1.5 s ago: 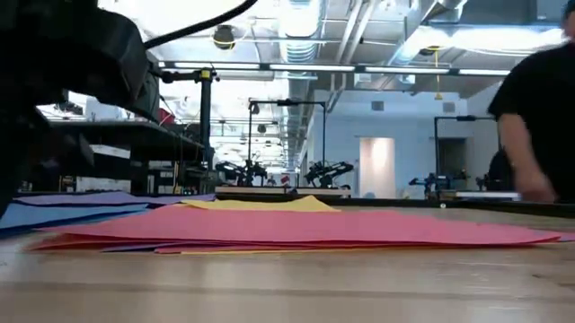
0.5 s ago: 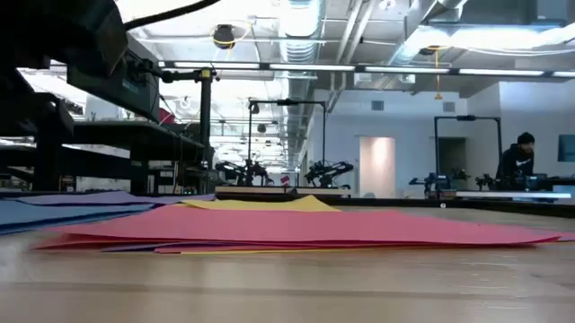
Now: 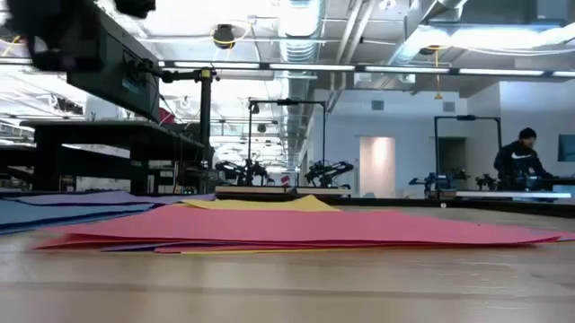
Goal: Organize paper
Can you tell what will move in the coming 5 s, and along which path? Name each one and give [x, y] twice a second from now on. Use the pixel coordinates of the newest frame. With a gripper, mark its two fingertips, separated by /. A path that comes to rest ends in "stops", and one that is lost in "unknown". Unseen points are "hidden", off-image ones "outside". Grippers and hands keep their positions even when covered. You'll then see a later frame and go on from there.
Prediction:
red paper sheet: [292, 225] [292, 225] [292, 225] [283, 220] [318, 210] [354, 199] [383, 188] [389, 175] [389, 177] [379, 148] [364, 101]
orange paper sheet: [289, 231] [289, 231] [289, 231] [289, 223] [321, 213] [353, 204] [381, 192] [389, 181] [388, 182] [378, 152] [367, 113]
yellow paper sheet: [332, 241] [332, 241] [332, 241] [328, 241] [325, 241] [322, 241] stops
left gripper: [97, 65]/[58, 65] [172, 131]/[154, 125] [246, 196]/[250, 186] [269, 223]/[280, 214] [264, 197]/[274, 185] [258, 172]/[267, 156] [254, 142]/[262, 123] [252, 106]/[257, 87] [248, 108]/[253, 90] [256, 78]/[260, 61] [266, 41]/[268, 25]
right gripper: outside outside [428, 204]/[459, 221] [411, 199]/[440, 215] [420, 175]/[441, 185] [429, 151]/[442, 154] [433, 132]/[439, 130] [416, 140]/[422, 138] [406, 154]/[411, 151] [405, 93]/[411, 92] [407, 13]/[415, 14]

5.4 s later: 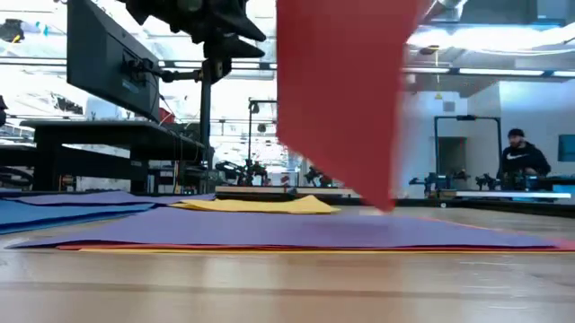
red paper sheet: [346, 67] [418, 108] [395, 229] [387, 238] [373, 241] [395, 241] [395, 241] [392, 240] [390, 238] [429, 242] [429, 242]
orange paper sheet: hidden [413, 113] [397, 239] [389, 247] [377, 251] [395, 251] [395, 251] [394, 251] [394, 251] [424, 251] [424, 251]
purple paper sheet: [274, 231] [274, 231] [274, 231] [274, 230] [274, 228] [280, 229] [280, 229] [280, 229] [280, 229] [287, 233] [287, 233]
yellow paper sheet: [319, 241] [319, 241] [319, 241] [319, 241] [319, 239] [325, 240] [325, 240] [325, 240] [325, 240] [350, 246] [350, 246]
left gripper: [264, 54]/[266, 38] [229, 45]/[231, 29] [184, 108]/[196, 100] [159, 184]/[169, 178] [146, 230]/[155, 224] [170, 221]/[180, 215] [171, 214]/[181, 209] [157, 223]/[165, 218] [179, 218]/[188, 213] [204, 228]/[216, 222] [201, 228]/[212, 222]
right gripper: outside [388, 66]/[397, 68] [417, 162]/[429, 172] [407, 138]/[415, 160] [400, 127]/[398, 159] [420, 194]/[429, 217] [416, 198]/[432, 220] [415, 198]/[430, 219] [415, 198]/[430, 219] [414, 198]/[429, 219] [448, 211]/[461, 223]

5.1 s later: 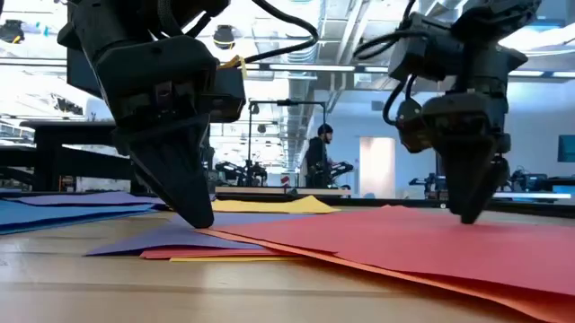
red paper sheet: [429, 242] [458, 229] [449, 229] [456, 229] [460, 229] [460, 229] [466, 228] [478, 223] [470, 224] [485, 226] [485, 224]
orange paper sheet: [424, 251] [452, 235] [445, 235] [451, 235] [454, 235] [454, 235] [453, 236] [444, 241] [421, 249] [413, 257] [406, 262]
purple paper sheet: [287, 233] [276, 233] [262, 232] [277, 233] [279, 233] [270, 236] [247, 239] [200, 243] [151, 242] [121, 249] [98, 253]
pink paper sheets: [319, 241] [302, 242] [287, 241] [304, 243] [305, 243] [298, 246] [279, 251] [229, 257] [170, 258] [145, 268] [125, 274]
left gripper: [200, 228]/[211, 223] [202, 227]/[213, 220] [252, 213]/[265, 201] [282, 214]/[296, 199] [289, 229]/[306, 216] [284, 230]/[303, 218] [277, 232]/[295, 220] [267, 209]/[282, 194] [287, 121]/[301, 101] [287, 199]/[305, 180] [286, 247]/[306, 228]
right gripper: [455, 214]/[467, 223] [476, 204]/[480, 209] [441, 176]/[447, 183] [440, 176]/[447, 183] [440, 176]/[447, 183] [462, 192]/[468, 198] [477, 213]/[482, 217] [459, 192]/[465, 197] [431, 174]/[444, 179] [436, 202]/[460, 206] [442, 213]/[470, 217]

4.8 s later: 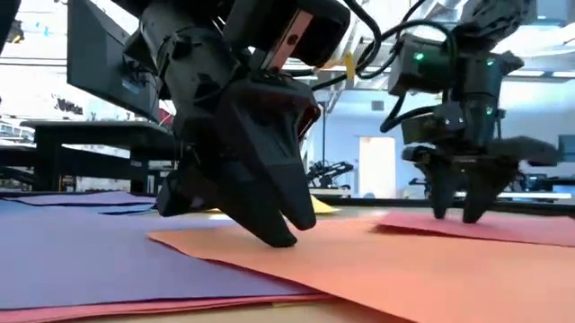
red paper sheet: [494, 227] [472, 219] [452, 213] [446, 213] stops
orange paper sheet: [409, 262] [401, 263] [392, 264] [377, 264] [377, 265] [389, 267] [445, 267] [501, 267] [504, 268] [493, 270] [473, 271]
purple paper sheet: [103, 253] [91, 252] [80, 246] [76, 224] [77, 225] [92, 232] [146, 247] [200, 262] [200, 265] [186, 267] [170, 264]
pink paper sheets: [130, 274] [118, 275] [104, 271] [90, 249] [91, 250] [106, 256] [164, 268] [222, 280] hidden hidden hidden
yellow paper sheet: hidden hidden [467, 235] [467, 235] [467, 235] [471, 235] [490, 236] [508, 238] [509, 239] [506, 240] [499, 241]
left gripper: [287, 246]/[308, 228] [283, 248]/[303, 229] [273, 229]/[291, 210] [249, 154]/[262, 140] [245, 182]/[256, 173] [228, 164]/[233, 155] [260, 169]/[270, 157] [293, 174]/[307, 159] [344, 182]/[361, 163] [399, 190]/[418, 167] [439, 195]/[460, 169]
right gripper: [439, 218]/[470, 223] [445, 207]/[470, 210] [445, 190]/[464, 191] [424, 157]/[440, 161] [415, 160]/[431, 182] [426, 207]/[443, 230] [456, 211]/[476, 226] [486, 215]/[509, 222] [514, 219]/[534, 223] [542, 222]/[557, 225] [564, 221]/[573, 226]

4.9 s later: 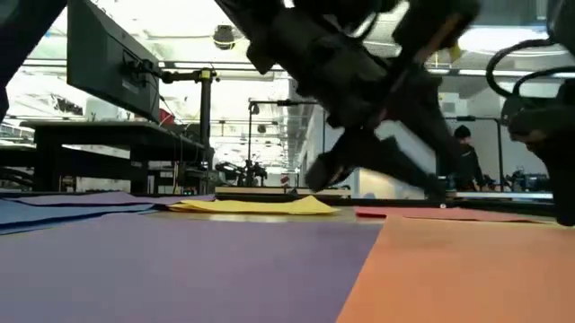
red paper sheet: [446, 214] [446, 214] [447, 214] [450, 214] [453, 214] [456, 214] [445, 213] [433, 212] [438, 210] [456, 213] [463, 214]
orange paper sheet: [485, 271] [422, 270] [359, 269] [350, 269] [355, 269] [359, 269] stops
purple paper sheet: [175, 267] [149, 253] [122, 238] [118, 234] [120, 232] stops
yellow paper sheet: [503, 240] [483, 241] [462, 242] stops
left gripper: [444, 197]/[464, 170] [420, 185]/[441, 163] [396, 173]/[417, 156] [367, 160]/[384, 146] [337, 146]/[349, 136] [307, 133]/[314, 126] [301, 133]/[307, 126] [296, 133]/[300, 126] [285, 134]/[290, 127] [285, 122]/[290, 116] [268, 82]/[273, 77]
right gripper: [564, 224]/[573, 226] [562, 210]/[573, 223] [559, 196]/[573, 220] [560, 189]/[573, 210] [562, 183]/[573, 197] [564, 178]/[573, 184] [489, 193]/[505, 198] [413, 208]/[435, 213] [435, 213]/[452, 212] [428, 188]/[445, 191] [382, 184]/[392, 188]

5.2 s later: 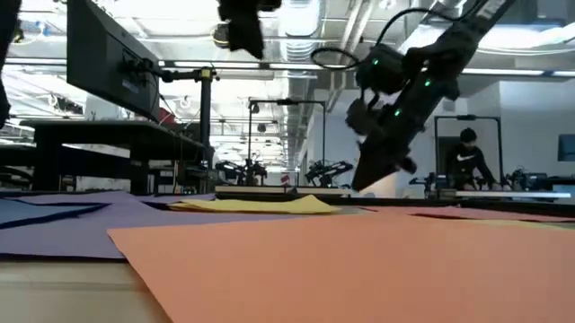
orange paper sheet: [359, 269] [359, 269] [359, 269] [359, 269] [359, 269] [366, 266] [377, 262] [381, 262] [379, 265] [377, 267] [413, 247]
purple paper sheet: [121, 230] [121, 230] [121, 230] [121, 230] [121, 230] [128, 230] [139, 232] [145, 232] [147, 232] [148, 231] [148, 249]
yellow paper sheet: [458, 242] [458, 242] [458, 242] [458, 242] [458, 242] [461, 236] [465, 226] [470, 224] [475, 226] [481, 229] hidden
left gripper: [257, 59]/[262, 54] [223, 49]/[228, 41] [218, 51]/[224, 44] [245, 74]/[253, 64] [293, 109]/[305, 95] [327, 157]/[341, 142] [350, 211]/[367, 200] [360, 233]/[378, 223] [362, 233]/[380, 223] stops
right gripper: [353, 188]/[358, 191] [337, 207]/[342, 212] [339, 206]/[344, 210] [406, 192]/[414, 199] [517, 170]/[529, 182] [563, 169]/[573, 184] [565, 182]/[573, 200] [568, 190]/[573, 207] [572, 194]/[573, 209] [573, 199]/[573, 211] [530, 184]/[548, 197]

